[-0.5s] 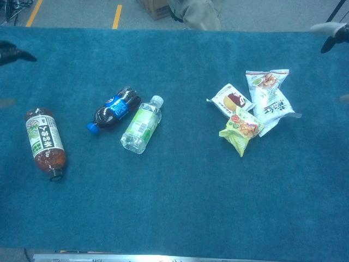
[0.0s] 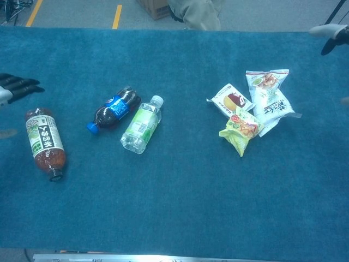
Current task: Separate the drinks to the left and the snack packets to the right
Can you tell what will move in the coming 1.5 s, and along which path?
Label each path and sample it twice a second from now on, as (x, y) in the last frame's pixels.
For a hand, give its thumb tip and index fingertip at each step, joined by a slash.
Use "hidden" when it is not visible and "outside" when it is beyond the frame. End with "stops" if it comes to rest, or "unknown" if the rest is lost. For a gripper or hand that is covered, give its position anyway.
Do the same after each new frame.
brown tea bottle: (45, 142) (68, 132) (77, 128) (77, 128)
small Pepsi bottle: (116, 109) (119, 108) (122, 109) (123, 111)
left robot hand: (16, 132)/(44, 90) (41, 136)/(68, 95) (39, 122)/(62, 78) outside
right robot hand: (341, 101)/(322, 54) (345, 100)/(326, 53) (348, 97)/(335, 49) outside
human hand: outside outside (171, 12)/(163, 15) (152, 25)/(146, 30)

